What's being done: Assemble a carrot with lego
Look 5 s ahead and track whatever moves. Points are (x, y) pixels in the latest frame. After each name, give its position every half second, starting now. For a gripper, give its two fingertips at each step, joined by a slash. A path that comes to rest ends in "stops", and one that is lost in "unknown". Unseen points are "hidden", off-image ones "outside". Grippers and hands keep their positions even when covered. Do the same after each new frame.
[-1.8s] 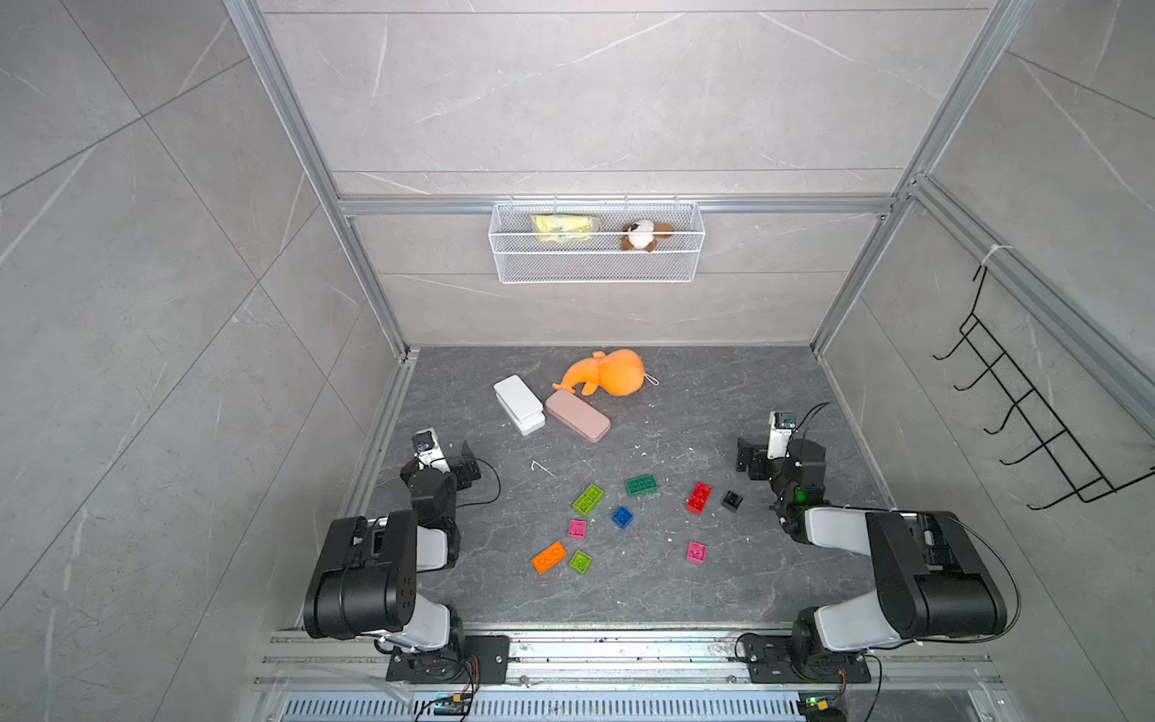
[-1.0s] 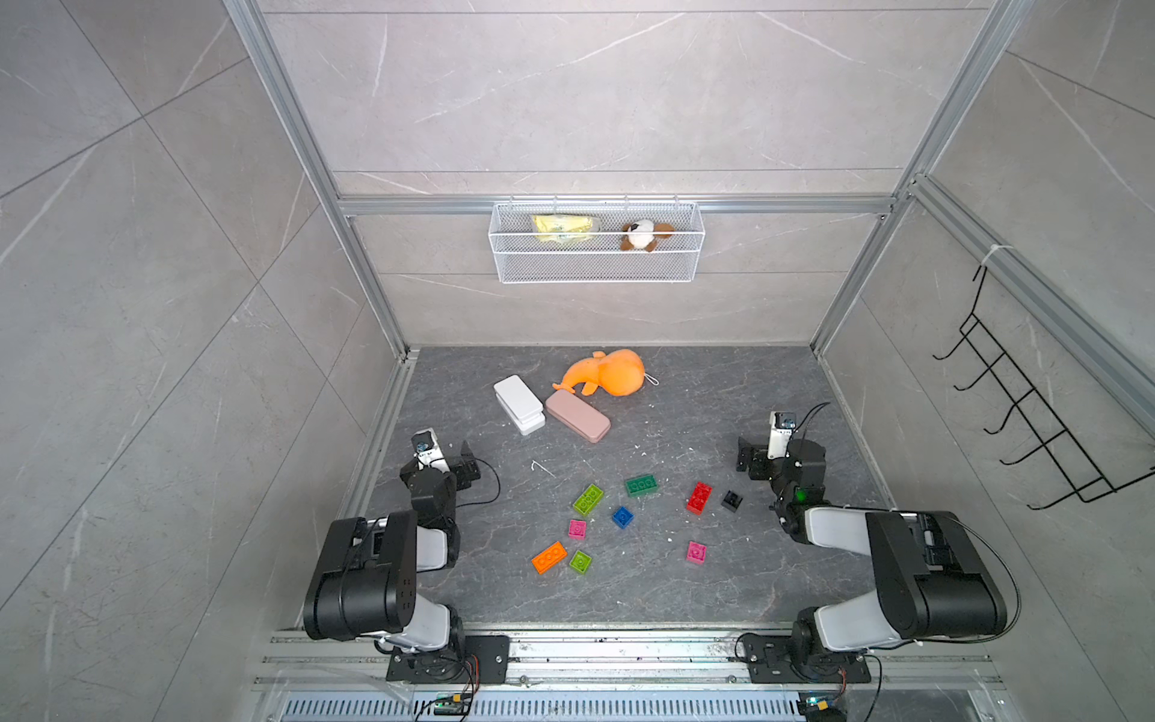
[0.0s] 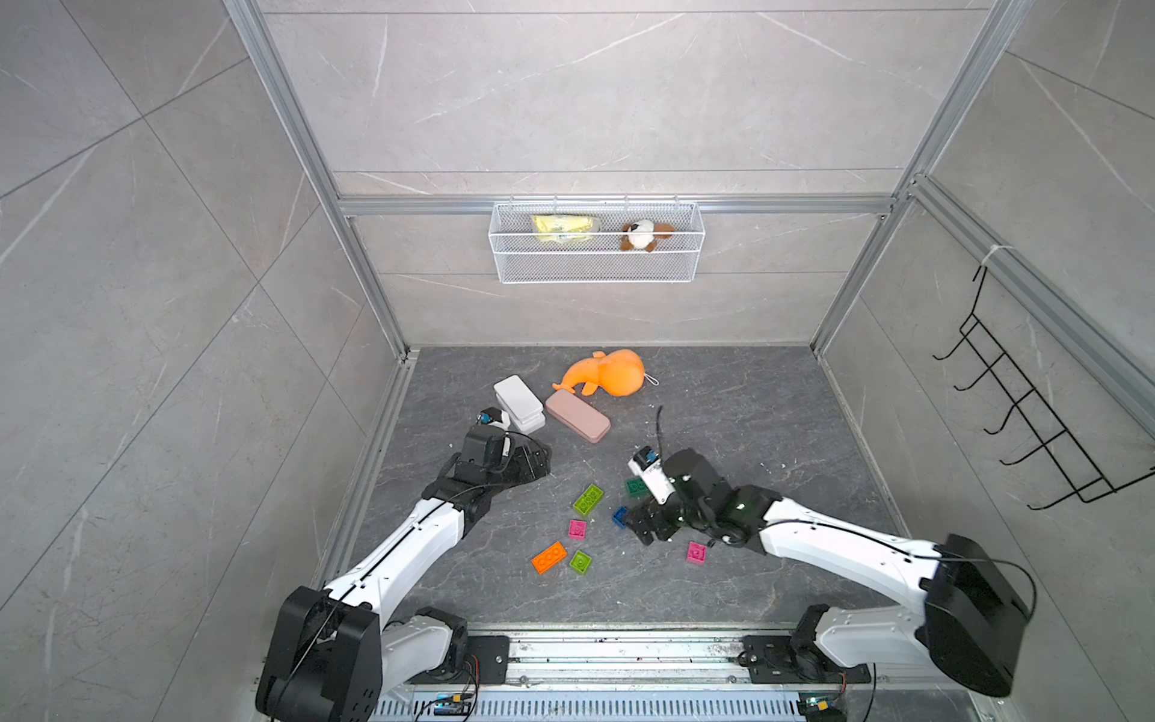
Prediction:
robot's left gripper: (515, 462)/(550, 450) (512, 465)/(548, 456) (511, 465)/(547, 455) (502, 464)/(540, 455) (499, 462)/(538, 453) (499, 463)/(539, 454) (548, 472)/(578, 479) (582, 522)/(602, 549) (617, 525)/(636, 552) (573, 553)/(604, 562) (566, 550)/(592, 556)
robot's right gripper: (623, 518)/(654, 493) (606, 520)/(624, 502) (618, 527)/(631, 513) (628, 537)/(634, 523) (636, 540)/(638, 524) (644, 547)/(651, 511) (676, 526)/(696, 495) (684, 487)/(712, 466) (709, 463)/(740, 457) (700, 466)/(729, 462) (695, 471)/(723, 468)

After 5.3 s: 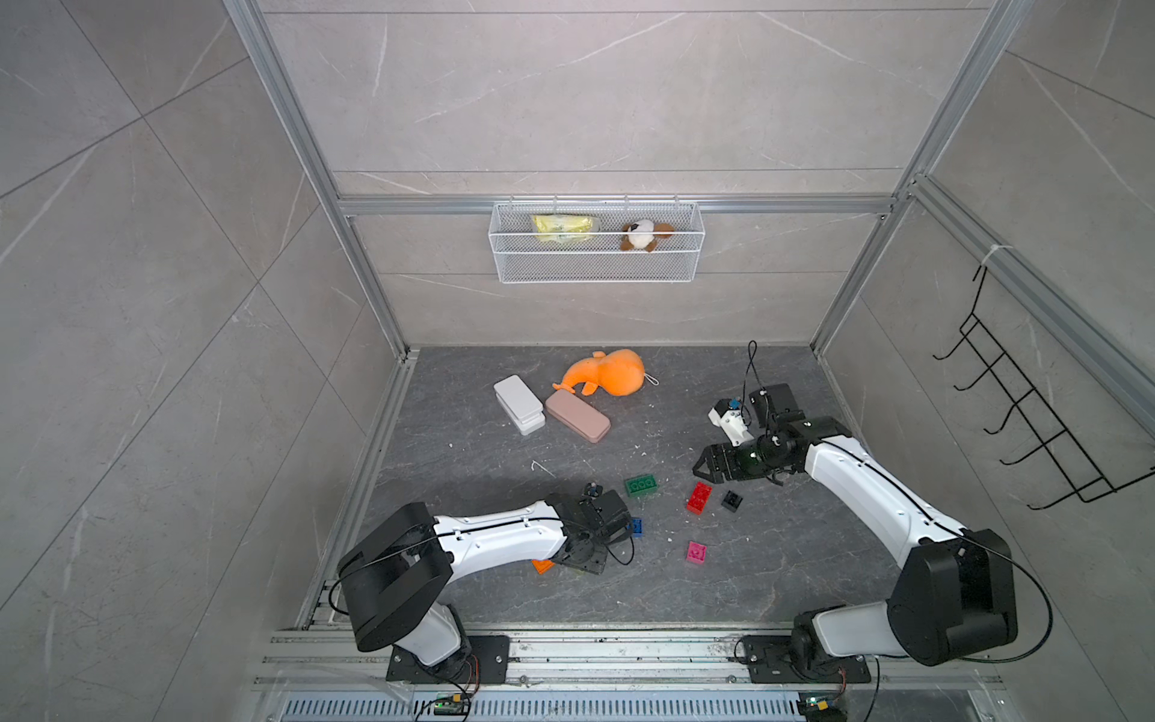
robot's left gripper: (570, 551)/(594, 557) (569, 558)/(588, 564) (588, 541)/(601, 550) (637, 514)/(641, 530) (639, 511)/(640, 526) (638, 512)/(639, 527) (637, 514)/(639, 529) (637, 517)/(638, 532) (637, 519)/(638, 533) (634, 519)/(636, 533) (629, 510)/(631, 527)

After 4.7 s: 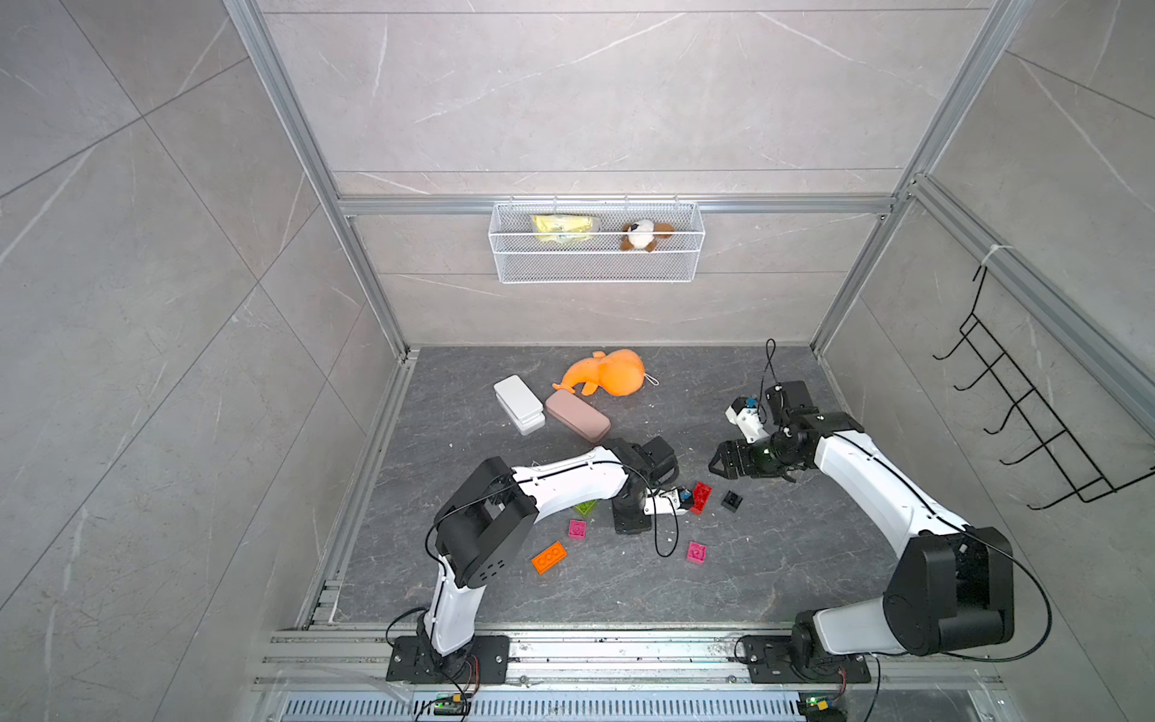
long lime green lego brick: (588, 502) (588, 502) (588, 502) hidden hidden hidden (617, 495) (622, 502) (628, 513) stops
robot's left gripper: (632, 515)/(634, 530) (632, 505)/(636, 530) (585, 468)/(609, 489) (572, 490)/(596, 502) (577, 496)/(593, 505) (578, 497)/(594, 506) (586, 492)/(598, 500) (623, 500)/(629, 514) stops
robot's right gripper: (710, 468)/(739, 468) (709, 470)/(738, 470) (708, 470)/(737, 470) (682, 490)/(703, 484) (668, 494)/(686, 487) (668, 495)/(685, 488) (671, 498)/(690, 491) (689, 488)/(709, 485) stops

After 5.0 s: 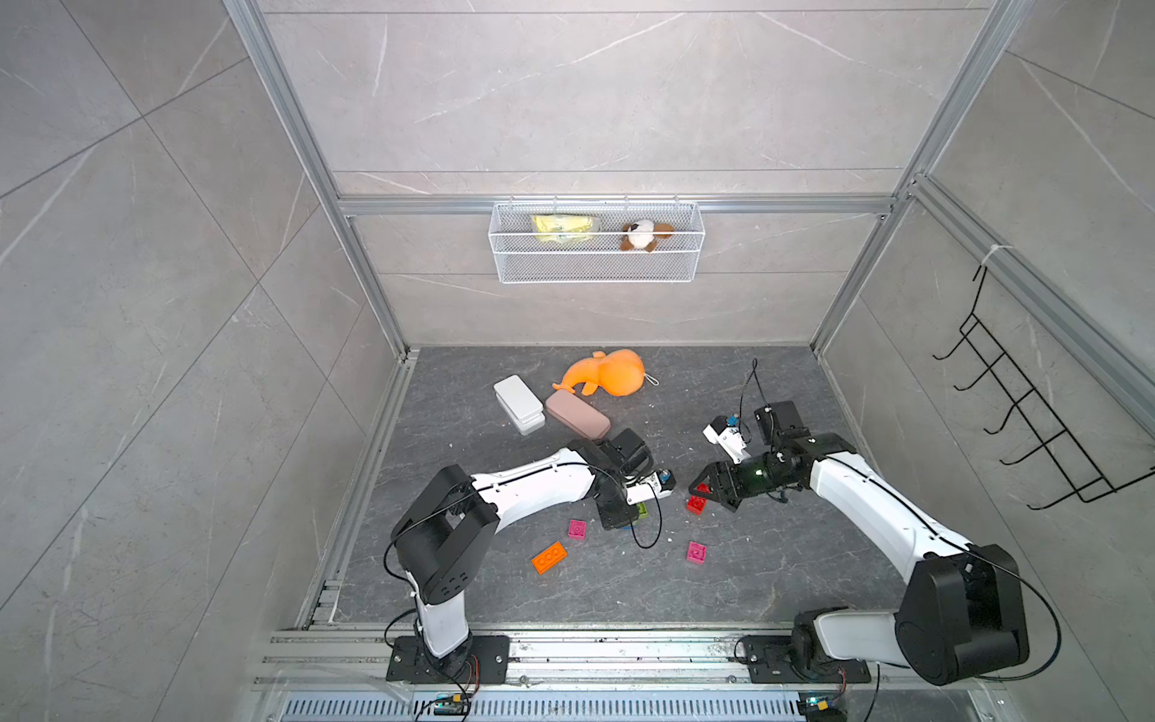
robot's left gripper: (624, 507)/(628, 522) (622, 504)/(626, 519) (617, 508)/(621, 523) (612, 512)/(618, 525) (613, 510)/(619, 524) (609, 510)/(614, 524) (603, 497)/(615, 524) (574, 446)/(598, 465) (563, 443)/(589, 461) stops
robot's right gripper: (690, 490)/(710, 488) (690, 491)/(709, 489) (690, 492)/(709, 489) (689, 490)/(709, 488) (689, 490)/(709, 488) (690, 490)/(710, 488) (687, 477)/(708, 474) (629, 462)/(649, 459) (633, 493)/(650, 492) (637, 510)/(660, 501) (637, 508)/(657, 496)

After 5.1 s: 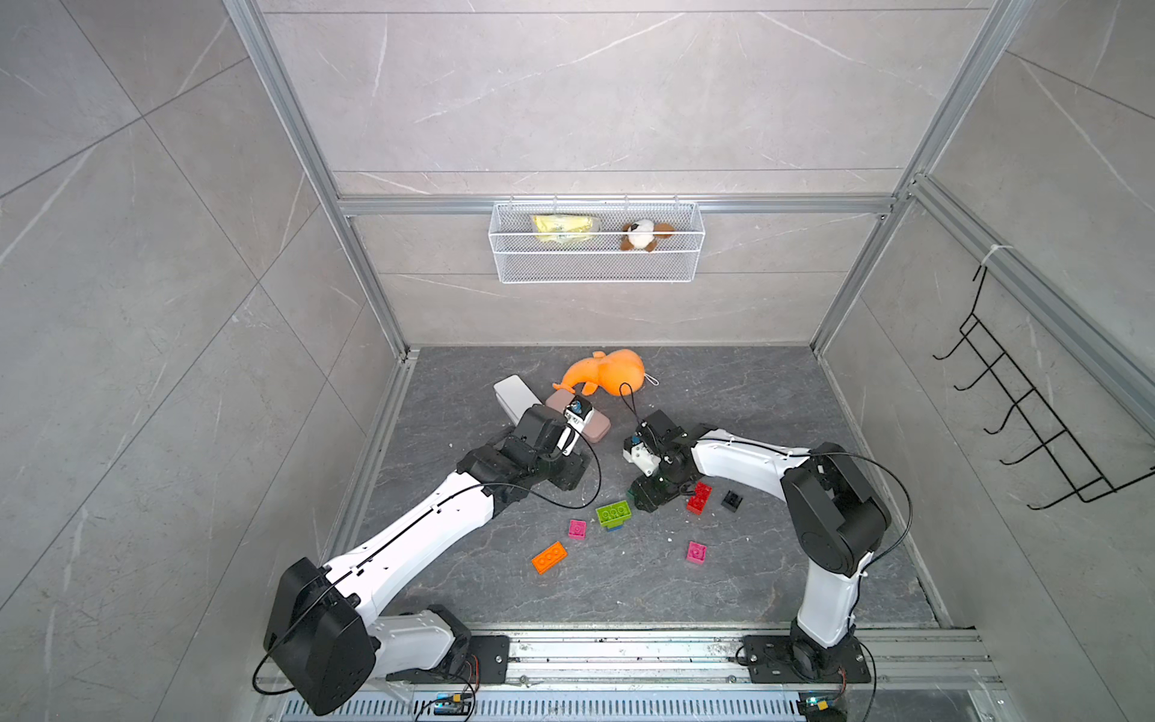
dark green lego brick: hidden (648, 475) (635, 484) (617, 496) (611, 504) stops
robot's left gripper: (560, 441)/(587, 459) (552, 447)/(580, 464) (520, 463)/(550, 468) (508, 469)/(536, 469) stops
robot's right gripper: (638, 506)/(656, 495) (644, 499)/(655, 491) (644, 501)/(648, 487) (621, 507)/(618, 491) (622, 513)/(617, 498) stops

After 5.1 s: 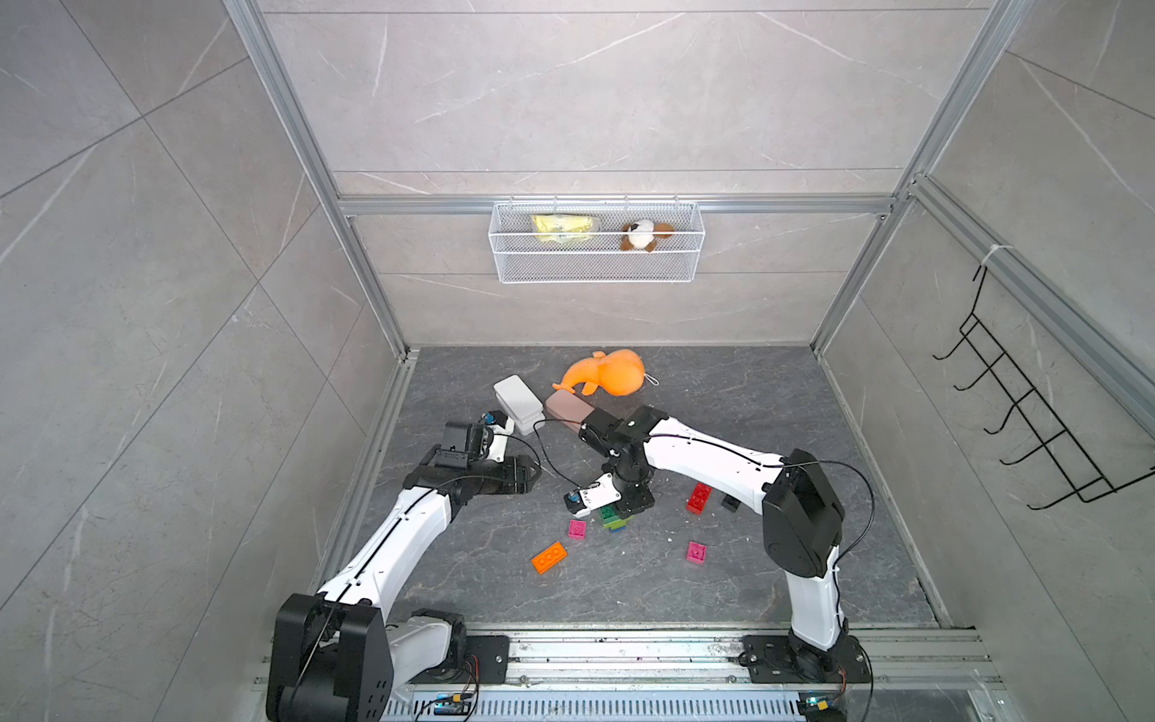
long lime green lego brick: (615, 516) (624, 522) (630, 525) stops
dark green lego brick: (614, 511) (624, 516) (630, 520) (631, 520) (633, 523) (633, 523) hidden hidden (635, 524) stops
robot's right gripper: (625, 516)/(619, 502) (634, 523)/(630, 508) (639, 527)/(636, 511) (642, 527)/(640, 511) (642, 533)/(640, 512) (635, 538)/(634, 500) (631, 534)/(629, 505) (630, 533)/(630, 512) stops

